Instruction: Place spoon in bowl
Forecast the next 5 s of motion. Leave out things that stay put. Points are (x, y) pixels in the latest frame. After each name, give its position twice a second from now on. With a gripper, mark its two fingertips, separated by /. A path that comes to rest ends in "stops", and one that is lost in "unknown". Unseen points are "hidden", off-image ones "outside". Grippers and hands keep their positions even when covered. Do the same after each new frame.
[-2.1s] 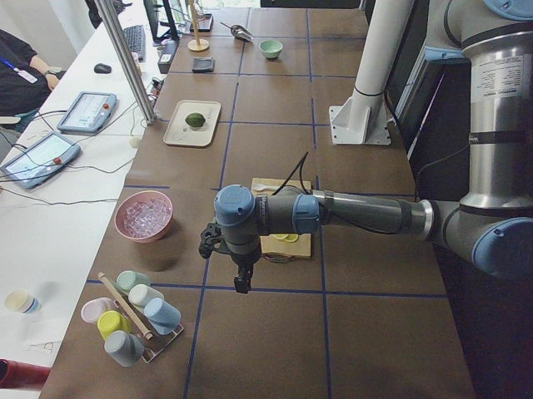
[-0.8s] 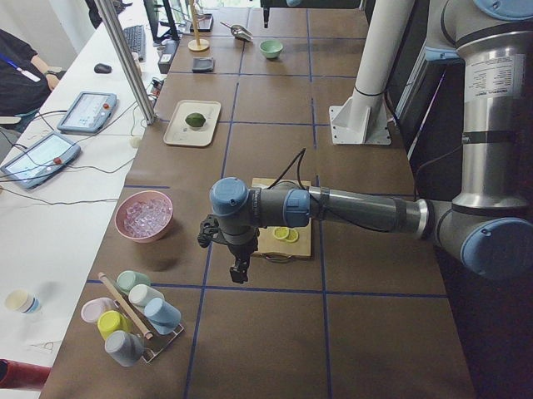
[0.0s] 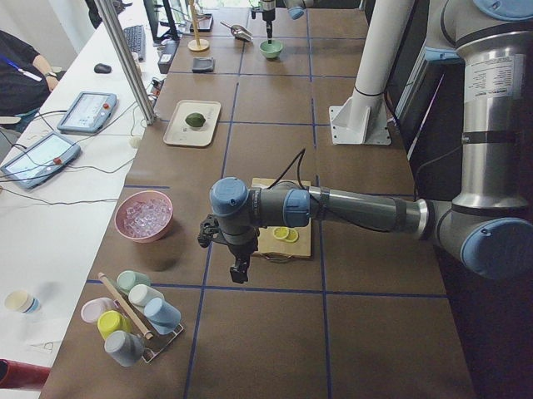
green bowl: (271, 49) (267, 50) (260, 53) (250, 61) (247, 73) (256, 93) (265, 114) (268, 117) stops
robot's left gripper: (245, 279)/(255, 252) (245, 279)/(255, 252) (246, 279)/(255, 252) (246, 279)/(256, 252) (247, 279)/(256, 252) (247, 279)/(256, 252) (248, 281)/(257, 253) (248, 281)/(257, 253) (247, 280)/(256, 253) (232, 268)/(244, 242) (220, 258)/(234, 233)
robot's right gripper: (269, 43)/(269, 37) (268, 43)/(268, 42) (260, 43)/(260, 43) (250, 50)/(250, 50) (248, 67)/(248, 67) (259, 90)/(259, 89) (272, 107)/(272, 107) (274, 110)/(274, 108) (256, 96)/(262, 88) (237, 68)/(242, 60) (235, 31)/(236, 23)

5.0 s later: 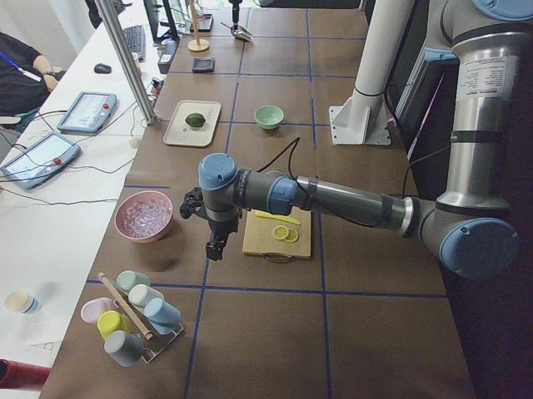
white spoon: hidden hidden (272, 188) (272, 188) (272, 188) (272, 188) (272, 188) (272, 188) (274, 173) (277, 152) (280, 132)
robot's left gripper: (220, 257)/(234, 233) (222, 245)/(237, 222) (236, 213)/(245, 191) (258, 196)/(262, 177) (271, 195)/(275, 179) (272, 194)/(275, 183) (272, 194)/(274, 184) (272, 193)/(274, 186) (273, 191)/(274, 188) (271, 177)/(272, 174) (274, 140)/(276, 137)
robot's right gripper: (235, 30)/(236, 22) (254, 5)/outside (265, 0)/outside (266, 0)/outside (268, 0)/outside (269, 1)/outside (269, 1)/outside stops

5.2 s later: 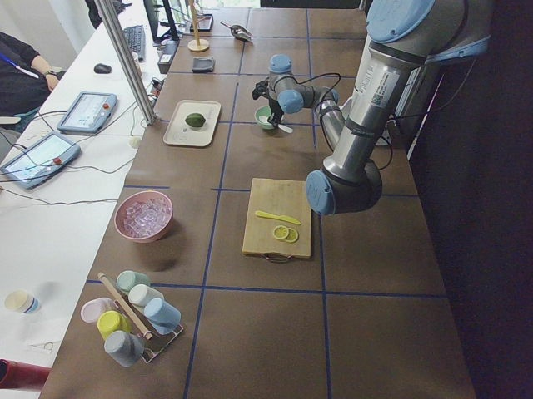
robot's left gripper: (276, 129)/(278, 126) (274, 114)/(275, 112) (271, 115)/(277, 108) (264, 121)/(274, 110) (237, 146)/(250, 134) (216, 193)/(228, 174) (225, 254)/(239, 228) (245, 290)/(255, 261) (250, 299)/(259, 269) (253, 302)/(261, 272) (253, 303)/(261, 273)

